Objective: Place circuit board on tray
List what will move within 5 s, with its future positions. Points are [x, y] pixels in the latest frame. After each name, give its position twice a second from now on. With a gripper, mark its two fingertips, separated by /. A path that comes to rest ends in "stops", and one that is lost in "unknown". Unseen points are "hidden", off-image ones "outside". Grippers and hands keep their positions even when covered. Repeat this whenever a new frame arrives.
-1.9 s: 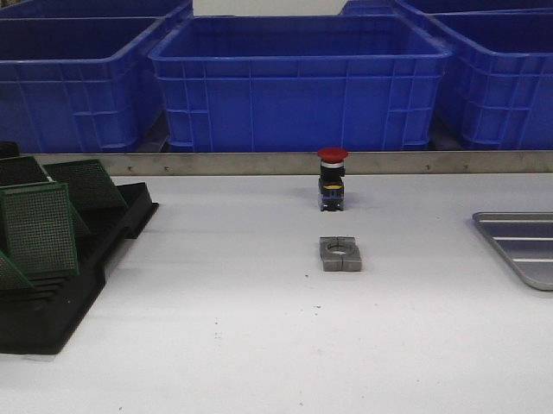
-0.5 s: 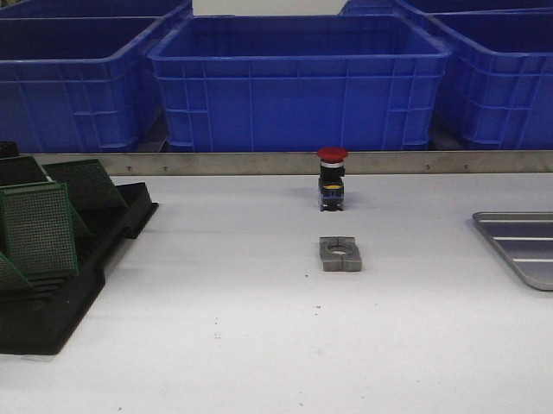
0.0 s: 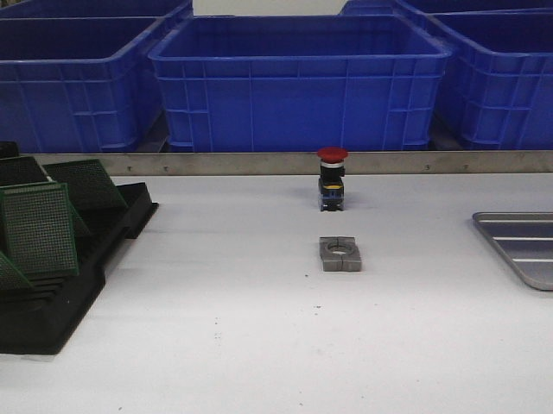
green perforated circuit board: [2, 274] [2, 274] [2, 274] [2, 273] [15, 223] [118, 149] [273, 135] [364, 146] stops
robot's left gripper: outside outside outside [5, 248]/outside [12, 238]/[12, 240] [123, 137]/[123, 137] [315, 121]/[315, 121] [385, 139]/[385, 140] stops
robot's right gripper: outside outside outside outside outside outside outside outside outside outside [546, 187]/[508, 138]

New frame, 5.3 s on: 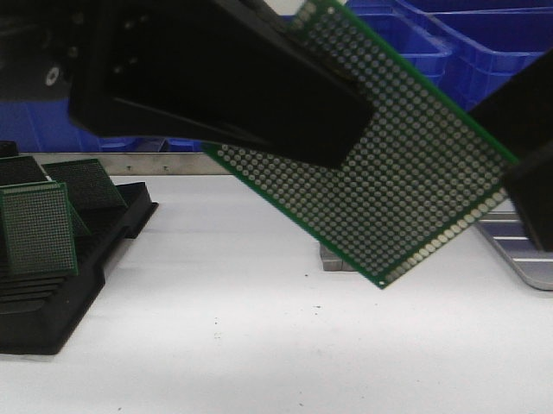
green perforated circuit board: [363, 145] [363, 148] [362, 150] [375, 167] [441, 156] [524, 137] [539, 206] [534, 242] [533, 254] stops
robot's left gripper: [384, 139]/[384, 140] [384, 139]/[384, 140] [386, 128]/[386, 140] [374, 109]/[380, 161] [361, 107]/[371, 157] [368, 91]/[384, 133] [368, 89]/[385, 130] [367, 90]/[384, 130] [166, 111]/[149, 159] outside outside
robot's right gripper: [482, 195]/[459, 156] [400, 208]/[395, 186] [397, 195]/[397, 194] [397, 195]/[397, 194] [465, 193]/[466, 193] outside outside [546, 230]/outside outside outside outside

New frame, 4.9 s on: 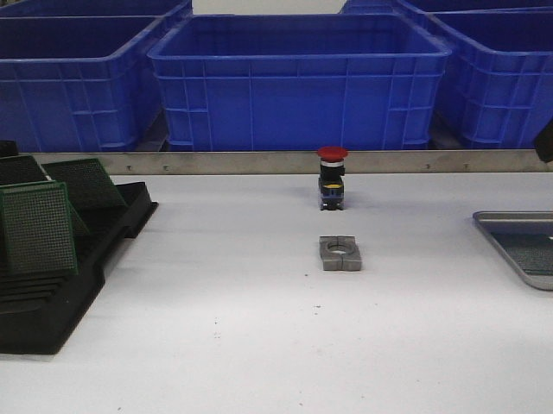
green perforated circuit board: hidden hidden hidden hidden hidden [240, 123] [254, 133] [281, 168] [354, 209] [450, 213] [522, 233]
robot's left gripper: outside outside outside outside [125, 95]/[125, 95] [290, 128]/[290, 128] [301, 133]/[301, 133] [295, 135]/[309, 127] [296, 128]/[315, 116] stops
robot's right gripper: outside outside outside [550, 168]/outside [455, 194]/[476, 193] [339, 207]/[350, 198] [308, 152]/[314, 156] [306, 153]/[307, 153] [376, 242]/[376, 242] [512, 241]/[513, 241] outside

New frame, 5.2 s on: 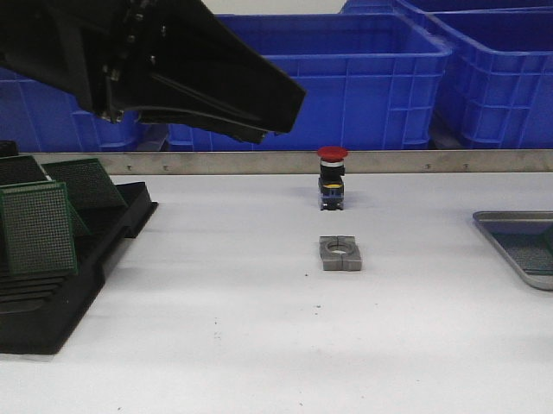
green perforated circuit board: [551, 241] [551, 247] [550, 253] stops
robot's left gripper: [295, 127]/[315, 117] [291, 129]/[305, 124] [261, 108]/[261, 108] outside outside outside outside outside outside stops

